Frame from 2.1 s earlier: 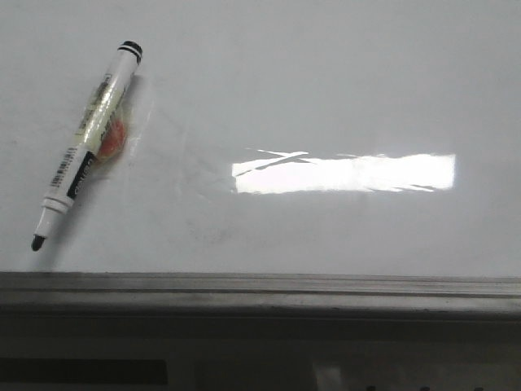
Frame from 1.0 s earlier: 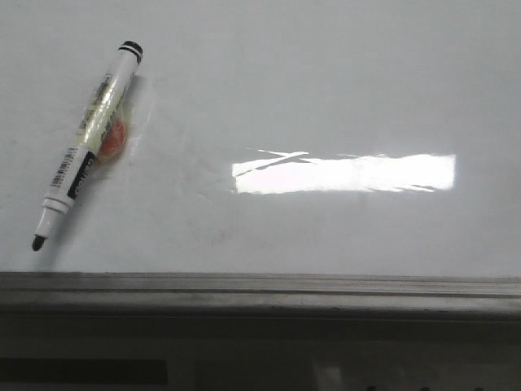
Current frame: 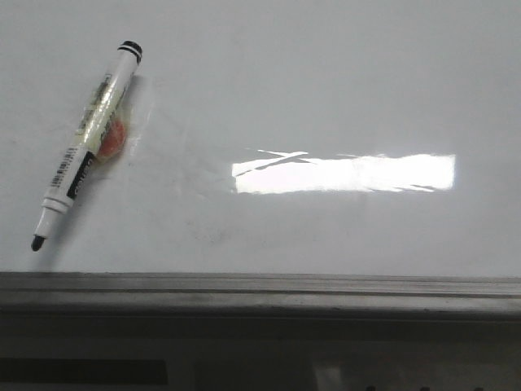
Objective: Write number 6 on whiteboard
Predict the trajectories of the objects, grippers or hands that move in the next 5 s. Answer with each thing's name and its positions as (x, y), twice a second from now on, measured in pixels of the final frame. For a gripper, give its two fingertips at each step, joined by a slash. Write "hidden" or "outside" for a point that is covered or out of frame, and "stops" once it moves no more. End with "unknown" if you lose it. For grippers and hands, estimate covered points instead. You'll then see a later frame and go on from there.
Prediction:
white marker with taped red magnet: (90, 142) (90, 142) (90, 142) (90, 142) (90, 142) (90, 142) (96, 141) (106, 139) (117, 136) (172, 119) (219, 114)
left gripper: outside outside outside outside outside outside (57, 118)/(31, 141) (107, 162)/(81, 167) (125, 176)/(101, 170) (171, 180)/(143, 150) (210, 177)/(176, 130)
right gripper: outside outside outside outside outside outside outside outside outside (420, 68)/(449, 85) (273, 40)/(327, 55)

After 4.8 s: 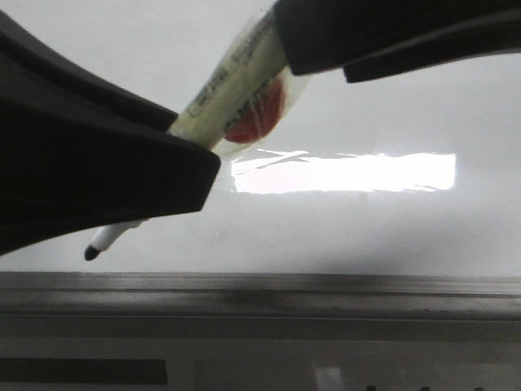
white marker with taped red magnet: (213, 114) (227, 113) (246, 108) (268, 18) (239, 5) (245, 20) (214, 12) (157, 32) (154, 46) (87, 113) (74, 132)
left gripper: (211, 183)/(175, 138) (208, 168)/(177, 118) (107, 47)/(77, 16) outside outside outside outside (153, 111)/(117, 79) (152, 126)/(119, 101) (102, 161)/(69, 170) (108, 143)/(42, 187)
right gripper: (283, 42)/(342, 59) (257, 37)/(304, 49) (253, 37)/(293, 47) outside outside (256, 0)/(275, 0) outside outside (236, 0)/(252, 0) (241, 1)/(259, 0) (242, 0)/(260, 0)

